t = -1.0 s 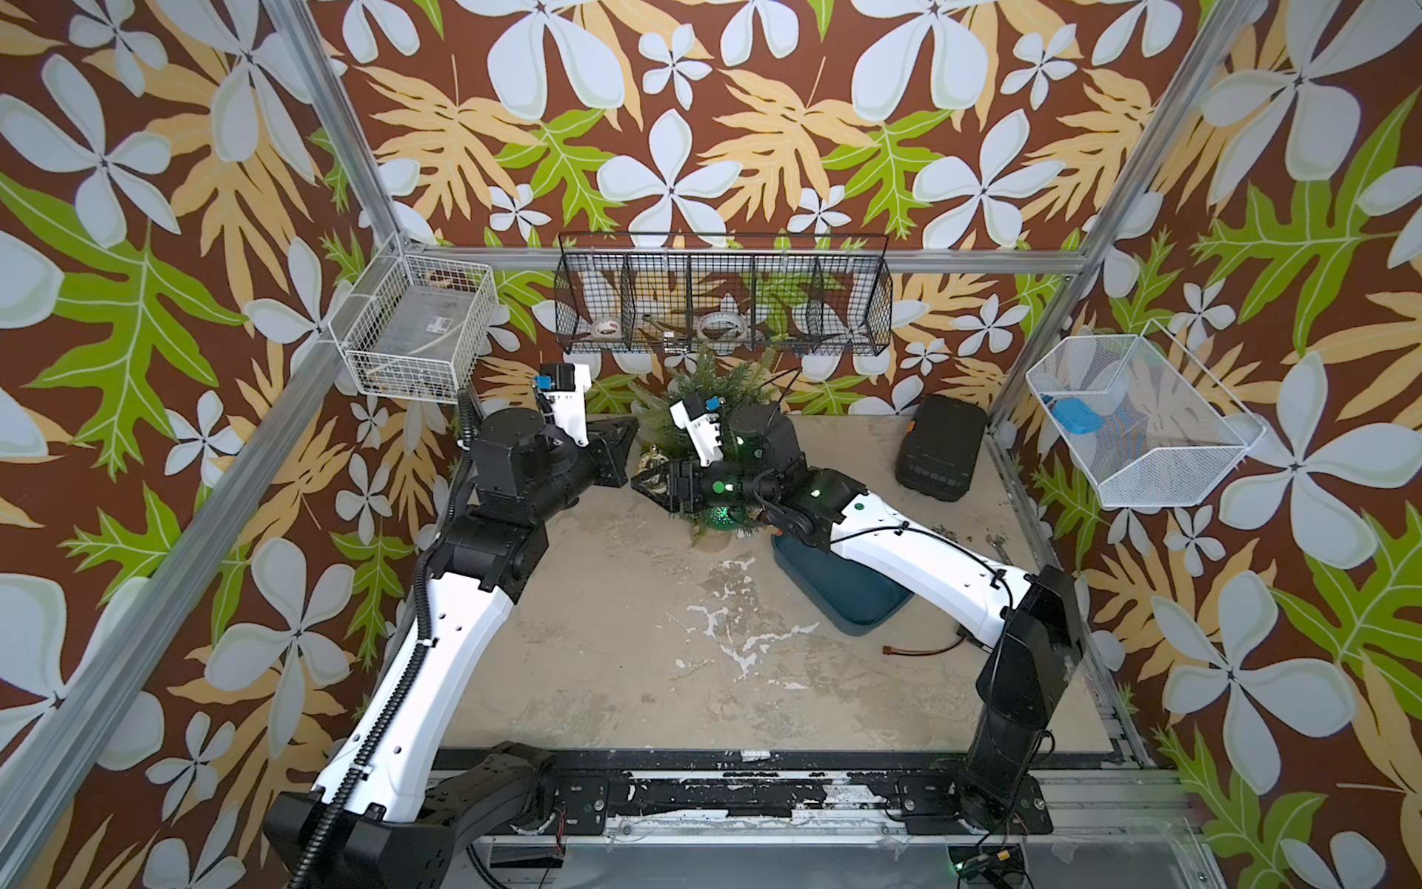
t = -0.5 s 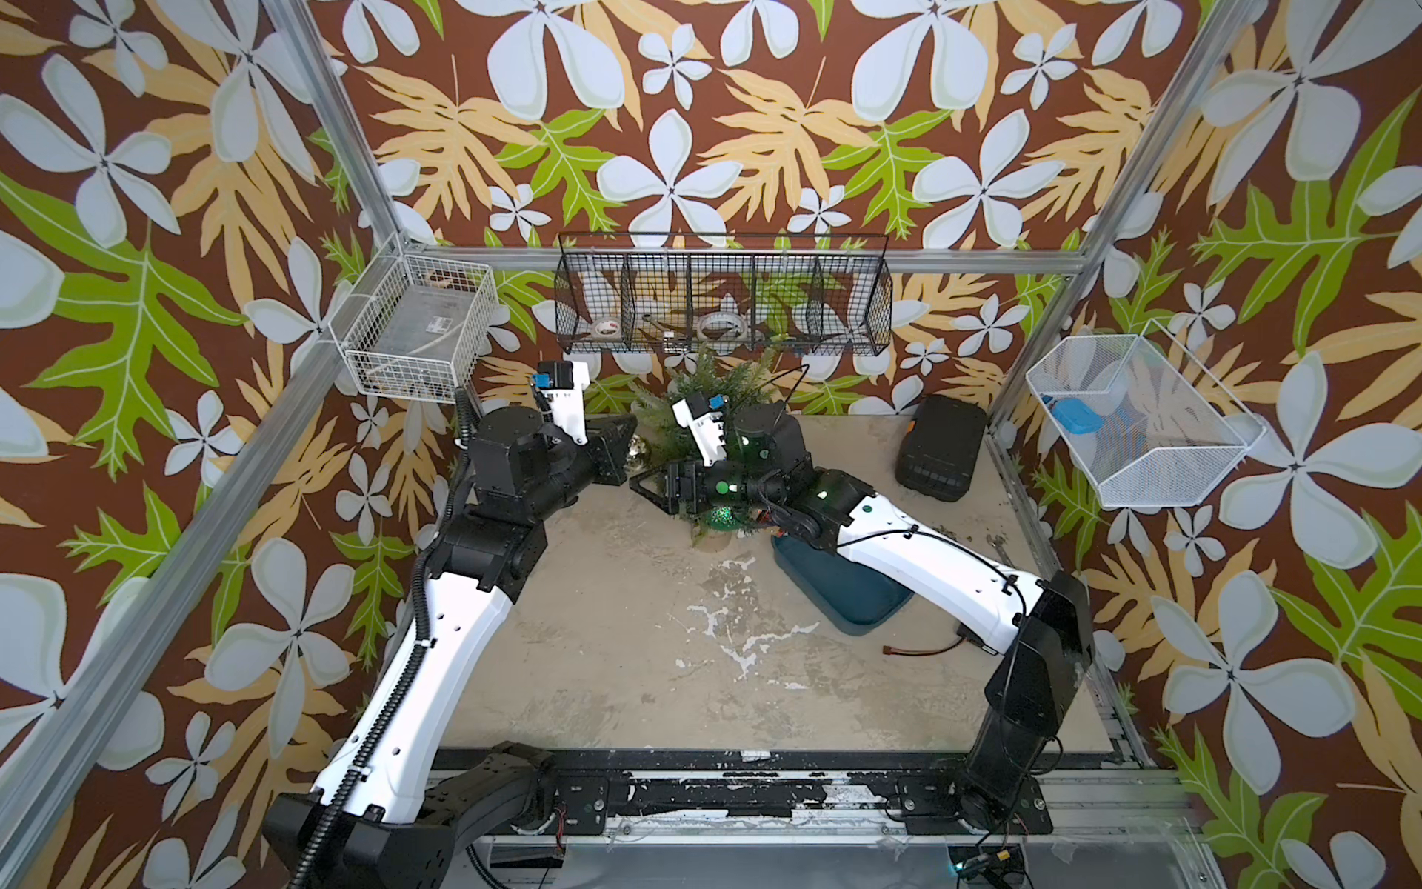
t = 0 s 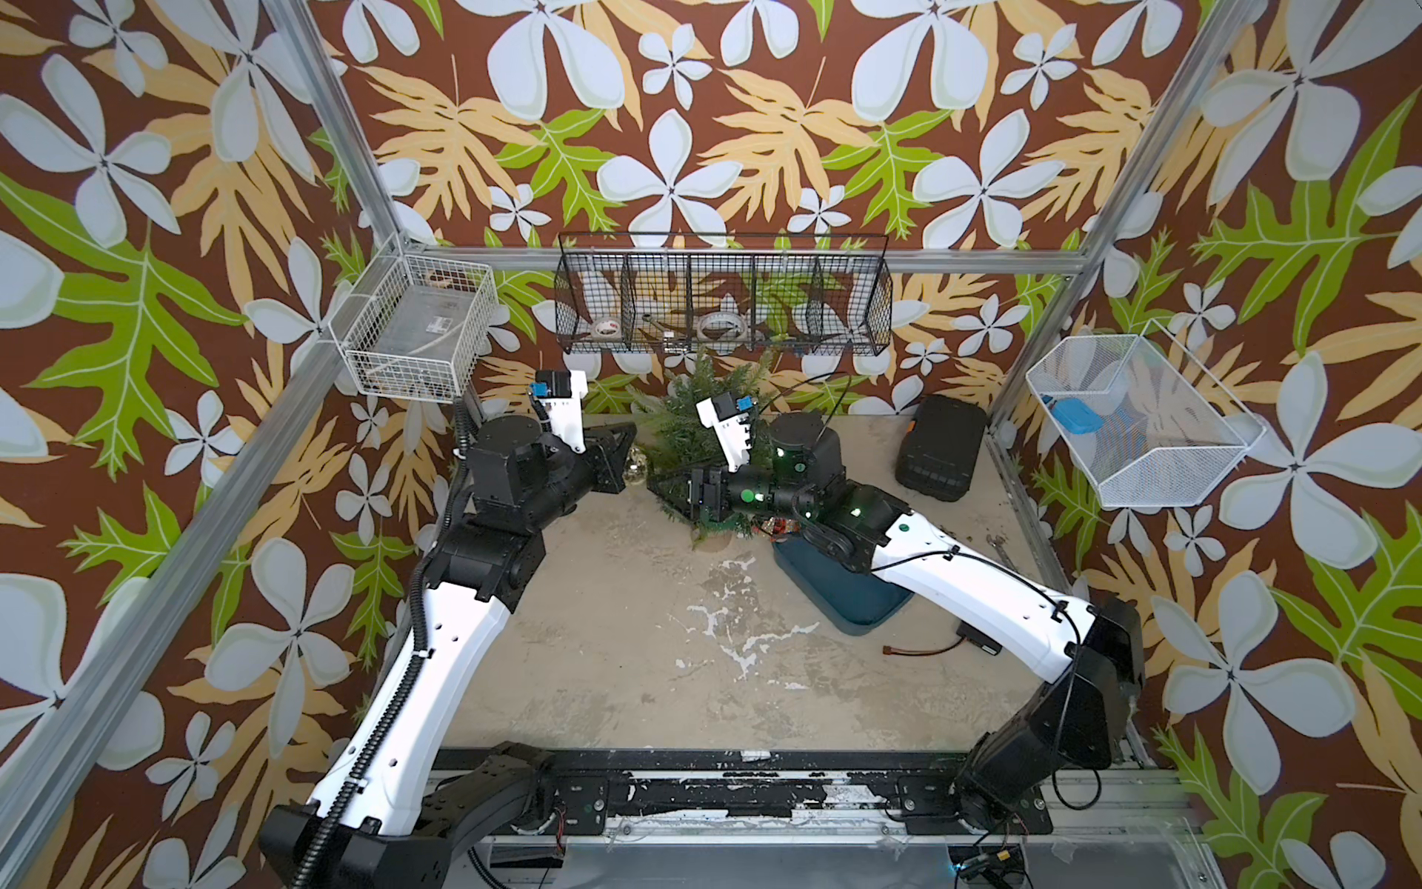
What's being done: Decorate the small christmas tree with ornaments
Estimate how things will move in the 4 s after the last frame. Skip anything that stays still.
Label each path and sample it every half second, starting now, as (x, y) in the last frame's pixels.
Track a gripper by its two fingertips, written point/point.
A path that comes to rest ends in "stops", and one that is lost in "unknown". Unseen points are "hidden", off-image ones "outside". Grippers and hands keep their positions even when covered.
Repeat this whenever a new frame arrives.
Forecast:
robot's left gripper: (631, 428)/(636, 428) (624, 433)/(640, 433) (615, 438)/(642, 439) (588, 441)/(645, 443) (553, 466)/(615, 464) (538, 565)/(597, 549) (515, 575)/(573, 556) (521, 566)/(578, 552) (524, 552)/(581, 540)
robot's right gripper: (649, 483)/(674, 473) (654, 479)/(679, 468) (657, 478)/(683, 467) (668, 472)/(696, 458) (742, 460)/(783, 444) (890, 501)/(945, 509) (954, 561)/(1014, 585) (947, 547)/(1008, 570) (932, 548)/(991, 561)

